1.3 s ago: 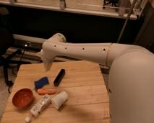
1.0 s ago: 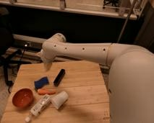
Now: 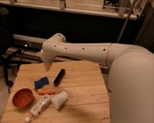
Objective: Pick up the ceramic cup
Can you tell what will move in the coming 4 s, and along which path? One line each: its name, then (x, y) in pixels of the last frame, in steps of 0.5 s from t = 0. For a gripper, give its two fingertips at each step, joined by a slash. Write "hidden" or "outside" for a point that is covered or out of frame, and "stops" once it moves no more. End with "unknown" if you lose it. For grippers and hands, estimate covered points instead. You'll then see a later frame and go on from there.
white ceramic cup: (60, 100) (60, 100) (60, 100) (60, 100) (60, 100) (60, 100) (60, 100) (60, 100) (58, 96)
robot's right gripper: (38, 57)/(47, 72) (38, 57)/(47, 72) (36, 60)/(46, 75) (40, 74)/(51, 88) (45, 84)/(56, 99) (51, 88)/(62, 102) (48, 94)/(61, 107) (54, 99)/(61, 105) (56, 99)/(57, 100)

